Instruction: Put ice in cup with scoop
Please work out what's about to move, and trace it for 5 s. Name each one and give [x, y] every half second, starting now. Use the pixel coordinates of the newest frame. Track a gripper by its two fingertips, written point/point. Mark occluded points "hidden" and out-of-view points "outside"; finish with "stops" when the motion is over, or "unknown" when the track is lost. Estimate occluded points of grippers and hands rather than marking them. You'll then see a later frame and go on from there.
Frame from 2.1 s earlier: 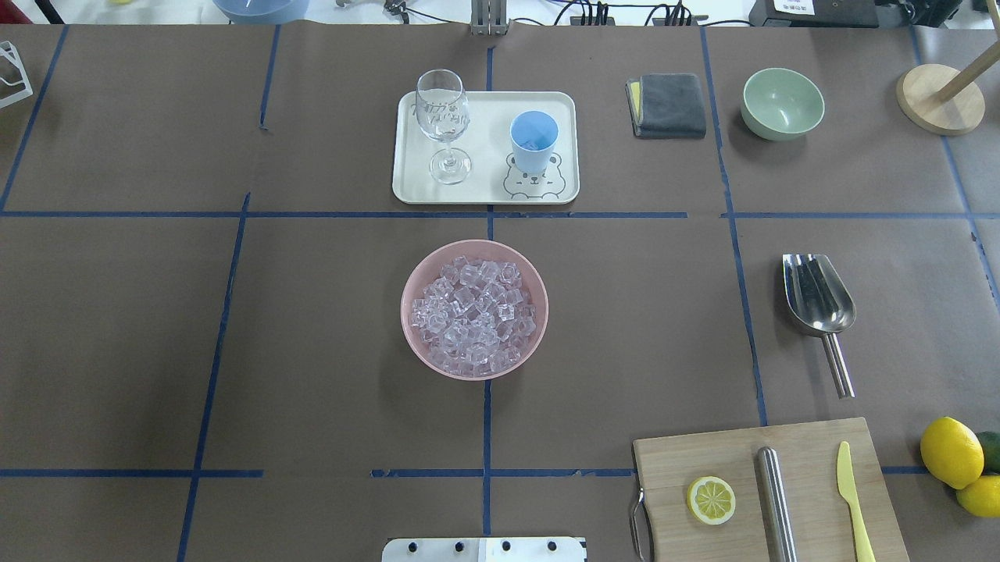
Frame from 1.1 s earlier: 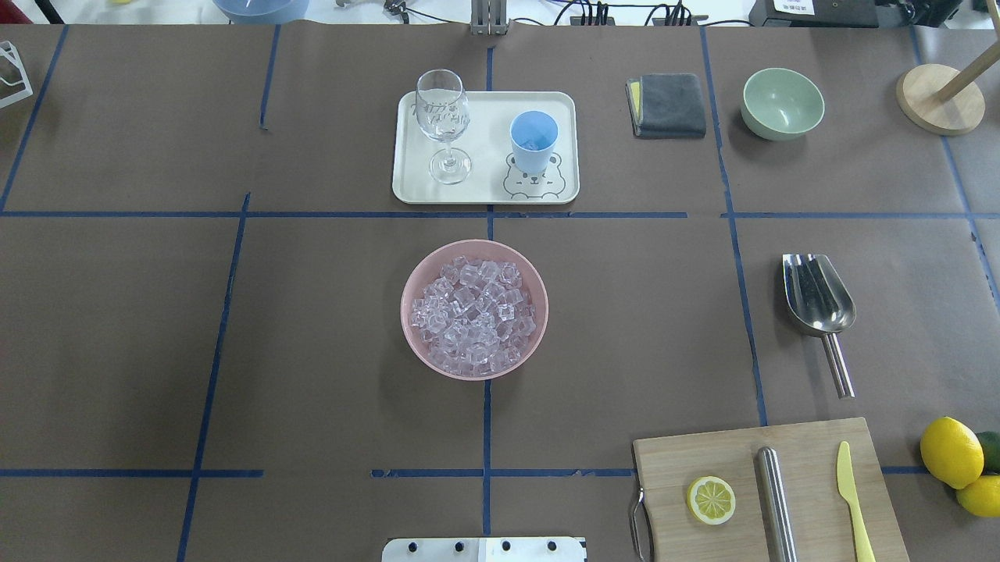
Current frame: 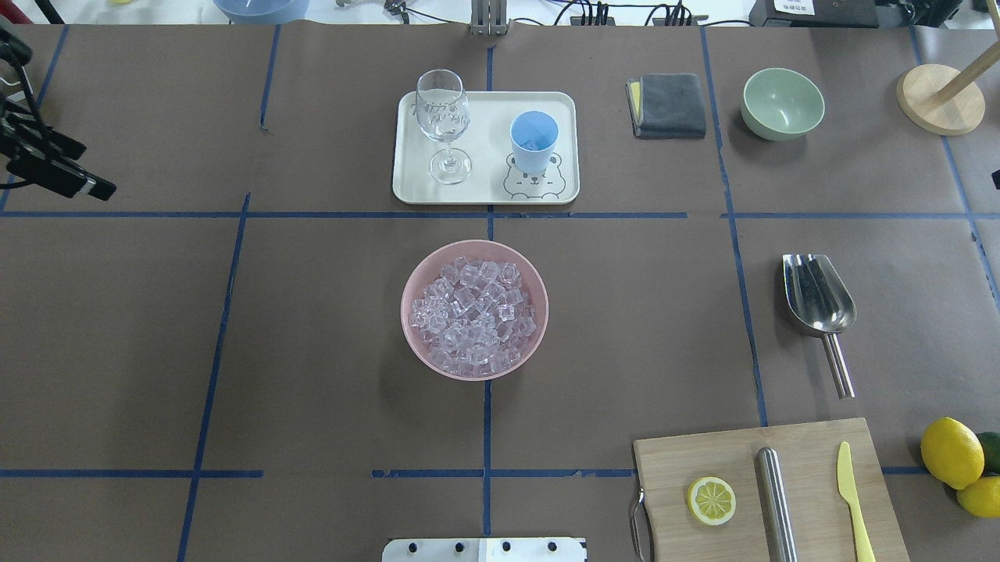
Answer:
metal ice scoop: [822, 308] [822, 308] [822, 308] [822, 308] [822, 308] [822, 308] [821, 308] [818, 306] [809, 281] [797, 218] [778, 160]
robot's left gripper: [81, 156]/[108, 193] [197, 213]/[208, 260] [262, 244]/[261, 301] [274, 244]/[265, 304] [275, 245]/[268, 303] [276, 245]/[268, 302] [276, 245]/[268, 303] [276, 245]/[269, 302] [281, 246]/[274, 304] [284, 246]/[277, 303] [297, 254]/[289, 312]
robot's right gripper: [994, 185]/outside [883, 209]/[943, 212] [839, 264]/[899, 274] [795, 323]/[858, 333] [809, 355]/[871, 357] [808, 361]/[865, 360] [803, 364]/[842, 363] [808, 364]/[832, 364] [808, 352]/[821, 351] [808, 289]/[822, 288] [770, 231]/[785, 230]

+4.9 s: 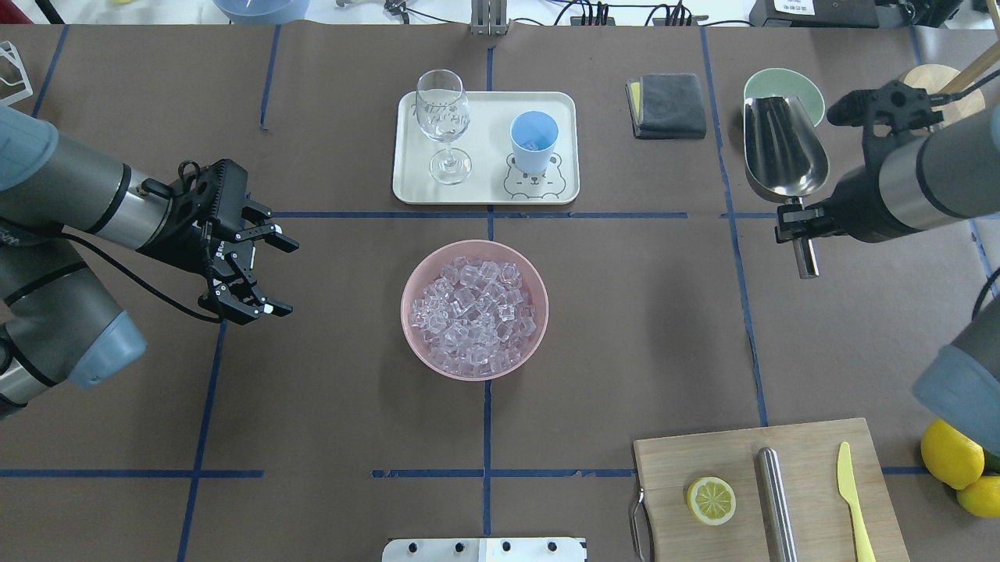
metal ice scoop: [786, 164] [735, 147] [707, 157] [698, 184] [693, 219] [675, 255] [650, 258] [623, 268] [596, 282] [570, 291] hidden
robot's left gripper: [294, 252]/[287, 310] [306, 264]/[298, 322] [310, 265]/[303, 323] [324, 267]/[317, 325] [362, 280]/[357, 337] [386, 288]/[383, 344] [393, 298]/[390, 354] [401, 298]/[397, 354] stops
robot's right gripper: [777, 237]/[793, 236] [732, 220]/[749, 217] [744, 213]/[757, 202] [756, 233]/[765, 219] [766, 255]/[772, 238] [747, 282]/[751, 265] [726, 277]/[730, 260] [704, 272]/[707, 255] [680, 279]/[681, 262] [658, 287]/[657, 270] [641, 295]/[640, 278]

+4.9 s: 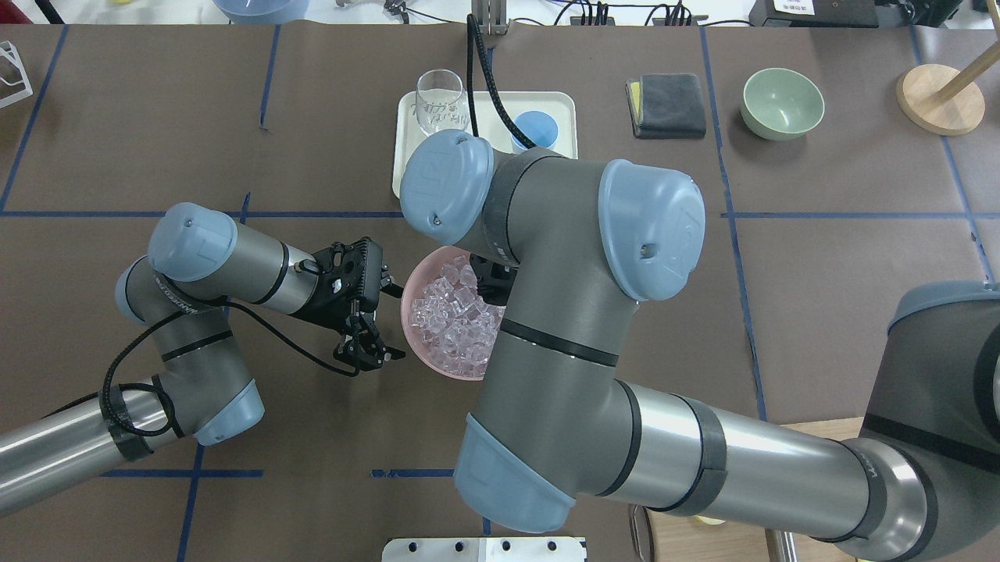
metal ice scoop: hidden [556, 295] [550, 297] [540, 298] [539, 298] [542, 301] [542, 306] [536, 304] [526, 300] [519, 297] [515, 295]
robot's right gripper: [643, 294]/[642, 277] [625, 298]/[624, 282] [617, 303]/[615, 287] [602, 305]/[600, 289] [601, 306]/[599, 290] [603, 307]/[601, 292] [610, 309]/[607, 294] [593, 304]/[592, 289] [587, 302]/[586, 287] [581, 304]/[580, 290] [580, 310]/[579, 296]

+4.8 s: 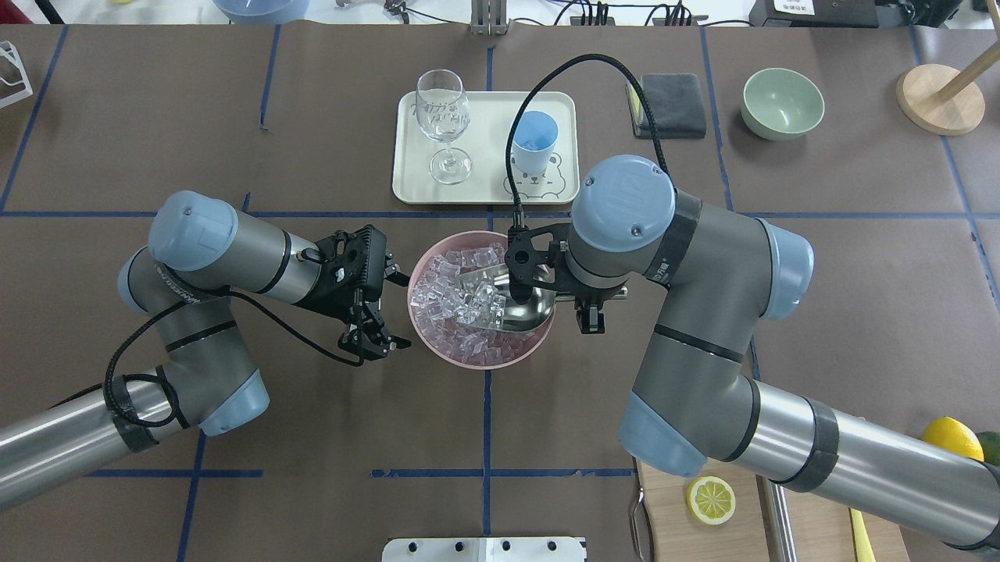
metal ice scoop: [516, 297] [515, 293] [515, 286] [519, 272] [530, 246] [554, 197] [607, 155] [648, 132] [630, 120] [607, 117] [599, 119]
robot's left gripper: [409, 288]/[406, 345] [409, 288]/[405, 345] [408, 287]/[405, 344] [394, 271]/[392, 327] [349, 233]/[352, 288] [290, 179]/[305, 230] [175, 102]/[206, 149] [78, 91]/[120, 135] [14, 94]/[62, 136] outside/[48, 138] outside/[43, 136]
robot's right gripper: [580, 307]/[579, 293] [578, 310]/[578, 296] [581, 303]/[581, 289] [586, 286]/[587, 272] [598, 257]/[598, 243] [622, 221]/[624, 207] [678, 190]/[684, 178] [695, 184]/[704, 174] [654, 164]/[664, 155] [646, 171]/[656, 162] [635, 197]/[646, 188]

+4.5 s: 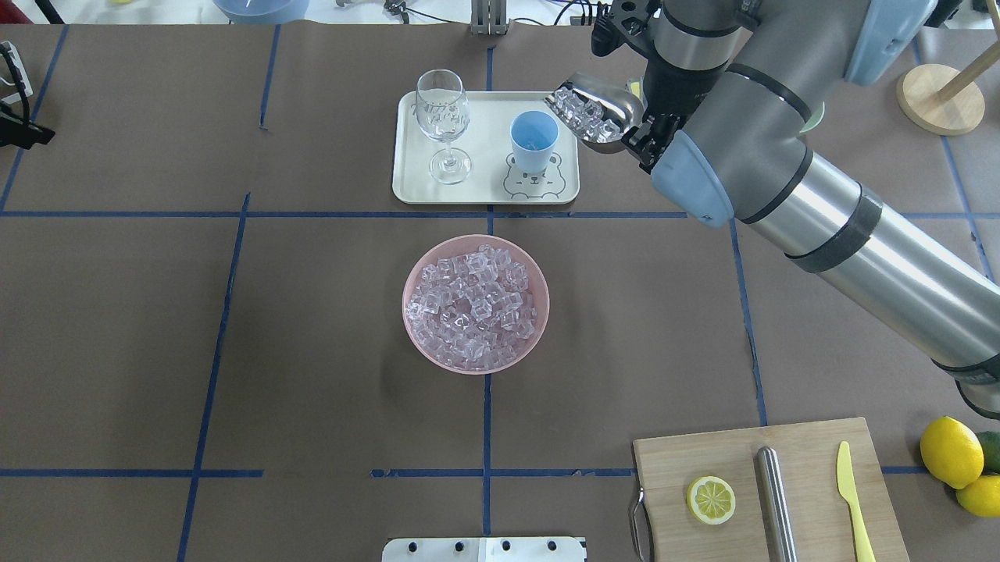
metal ice scoop: [606, 117] [598, 119] [591, 121] [581, 122] hidden hidden hidden hidden [700, 97] [769, 108] [830, 153]
robot's left gripper: outside/[48, 138] outside/[43, 136] outside/[42, 135] outside/[41, 136] outside/[39, 136] outside/[38, 135] outside/[38, 134] outside/[36, 134] outside/[27, 134] stops
robot's right gripper: [646, 172]/[656, 163] [635, 197]/[645, 188] [623, 189]/[634, 181] [617, 180]/[628, 172] [604, 172]/[616, 164] [606, 174]/[618, 166] [606, 173]/[619, 166] [609, 169]/[622, 161] [715, 155]/[728, 147] [807, 166]/[820, 158] [860, 205]/[876, 201]

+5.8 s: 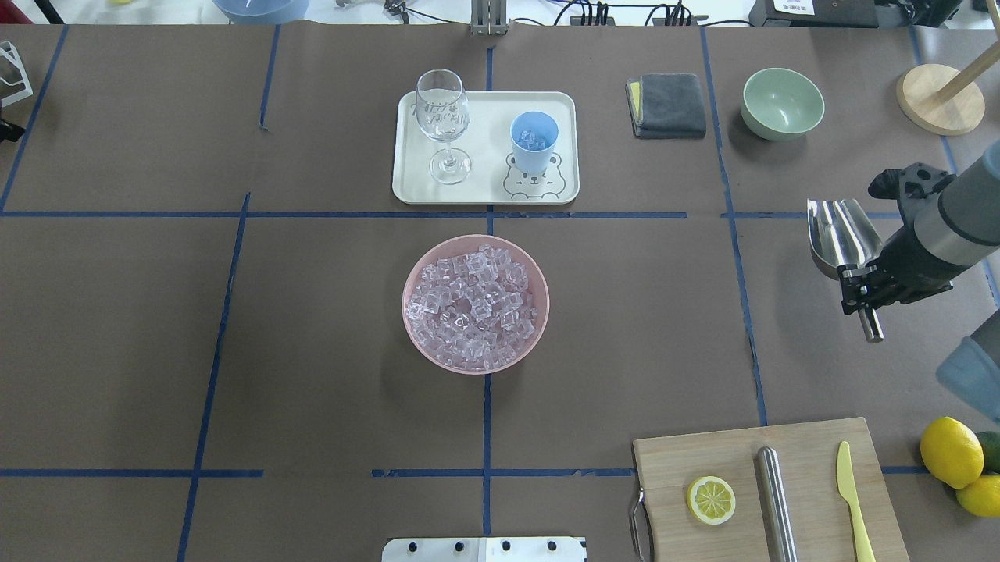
metal ice scoop: [845, 254] [830, 293] [825, 304] stops
robot's left gripper: outside/[18, 135] outside/[17, 136] outside/[16, 137] outside/[16, 137] outside/[13, 141] outside outside outside outside outside outside
robot's right gripper: [845, 307]/[860, 307] [828, 350]/[842, 351] [823, 361]/[838, 361] [806, 357]/[856, 358] [803, 298]/[865, 301] [828, 218]/[892, 220] [928, 208]/[992, 199] outside outside outside outside

